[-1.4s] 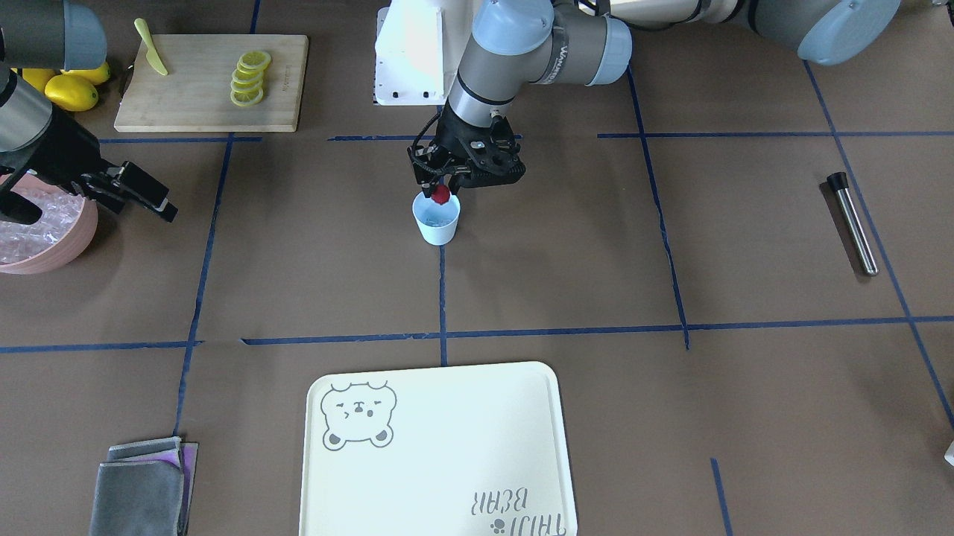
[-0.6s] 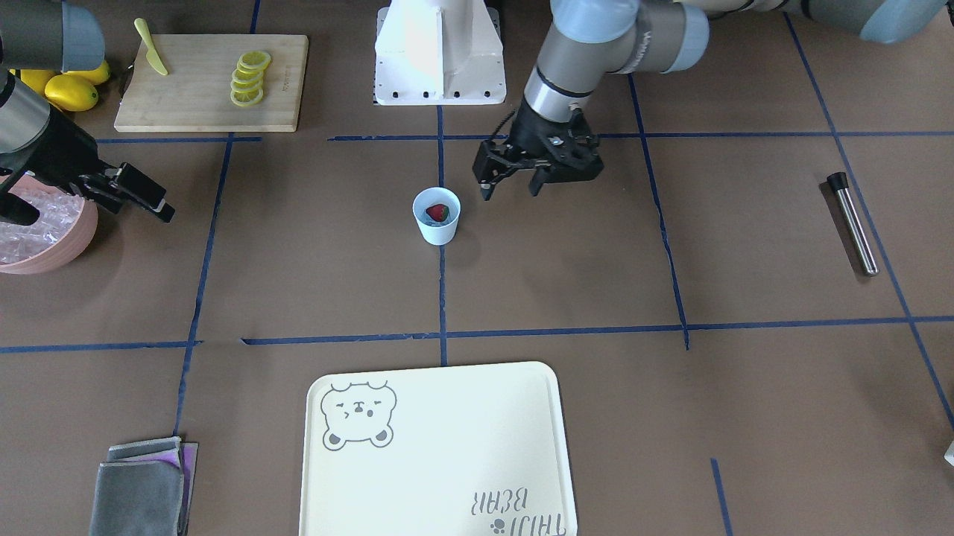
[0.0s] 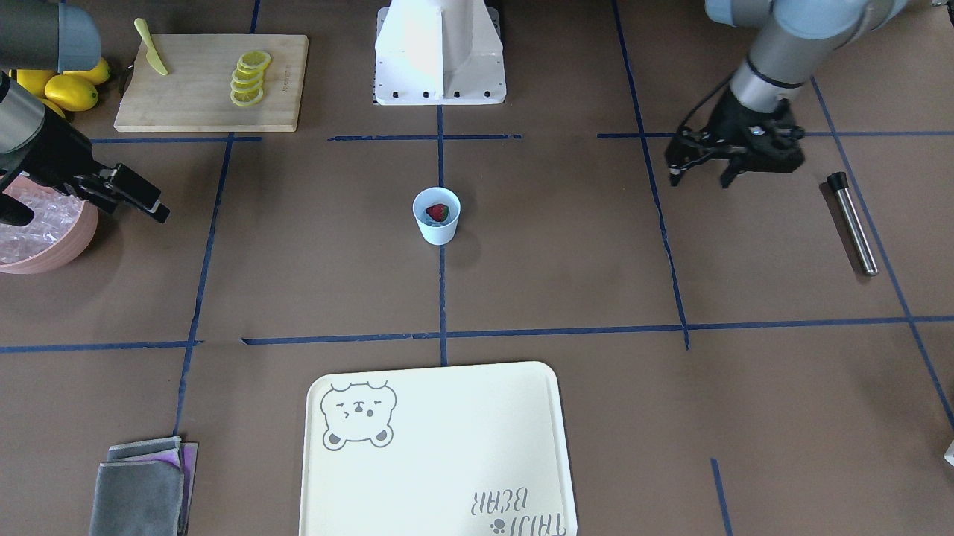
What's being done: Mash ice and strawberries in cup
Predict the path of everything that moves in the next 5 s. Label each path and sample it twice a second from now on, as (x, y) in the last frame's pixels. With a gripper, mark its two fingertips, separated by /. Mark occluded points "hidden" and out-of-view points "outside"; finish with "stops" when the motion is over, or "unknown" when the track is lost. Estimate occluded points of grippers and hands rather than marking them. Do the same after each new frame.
steel muddler with black tip: (853, 222) (853, 222) (853, 222) (853, 222) (853, 222) (845, 223) (832, 222) (762, 200) (655, 175) (483, 146) (444, 164)
robot's left gripper: (721, 189)/(675, 187) (869, 196)/(822, 193) (893, 237)/(850, 239) (895, 250)/(855, 254) (885, 254)/(847, 258) (862, 254)/(829, 256) (846, 257)/(833, 258) (803, 249)/(789, 246) (642, 203)/(627, 192) (484, 168)/(468, 155) (434, 172)/(417, 162)

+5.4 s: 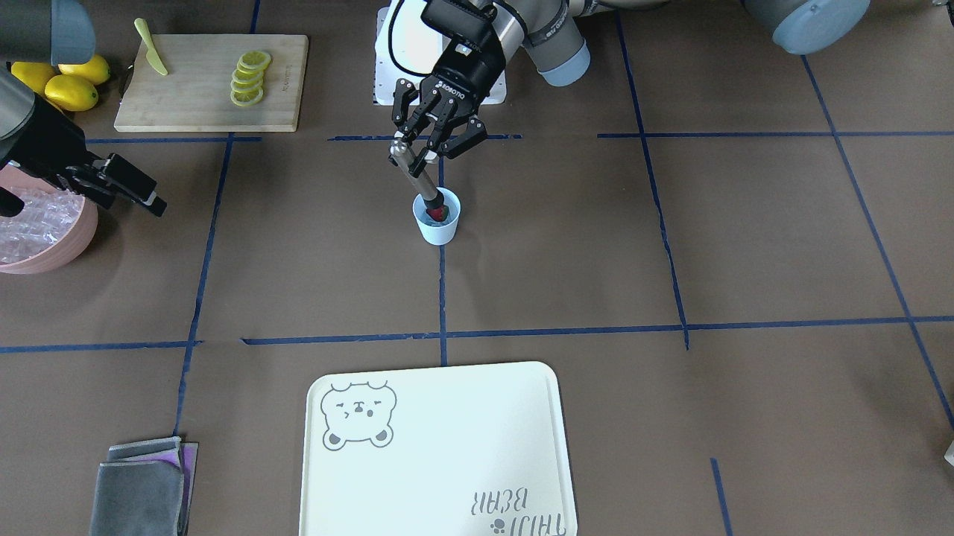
steel muddler with black tip: (419, 179) (421, 186) (423, 193) (421, 176) (418, 149) (473, 159) (550, 179) (687, 182) (784, 187) (813, 194) (835, 200)
robot's left gripper: (410, 180)/(394, 170) (410, 191)/(394, 181) (413, 197)/(398, 188) (412, 194)/(397, 185) (406, 157)/(389, 146) (449, 129)/(430, 120) (550, 200)/(532, 193) (717, 227)/(698, 222) (811, 224)/(794, 225) (837, 229)/(820, 231) (848, 235)/(832, 236)
robot's right gripper: (163, 211)/(115, 204) (162, 211)/(113, 205) (160, 212)/(112, 205) (160, 213)/(112, 205) (158, 213)/(111, 206) (153, 217)/(105, 208) (131, 222)/(83, 212) (115, 221)/(67, 211) (71, 216)/(20, 210) (60, 213)/(8, 208) (60, 212)/(8, 207)

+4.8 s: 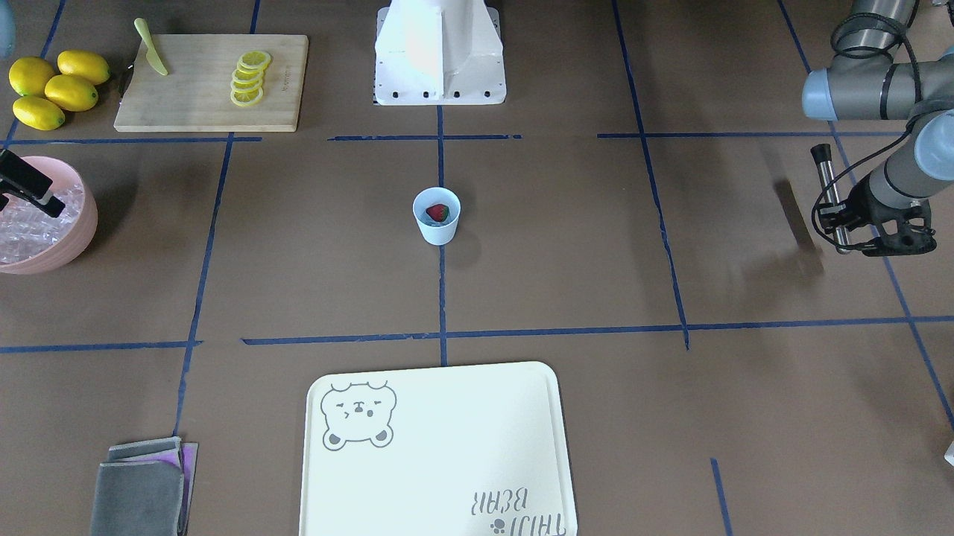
steel muddler with black tip: (830, 198) (842, 203) (854, 209) (855, 213) stops
robot's left gripper: (841, 232)/(825, 233) (862, 239)/(846, 240) (865, 242)/(849, 243) (865, 246)/(849, 247) (865, 249)/(849, 250) (880, 247)/(838, 250) (911, 232)/(859, 234) outside/(947, 187) outside stops
robot's right gripper: (60, 212)/(8, 207) (60, 212)/(8, 207) (59, 212)/(8, 207) (60, 212)/(8, 207) (60, 212)/(8, 207) (60, 212)/(8, 206) (31, 207)/outside outside outside outside outside

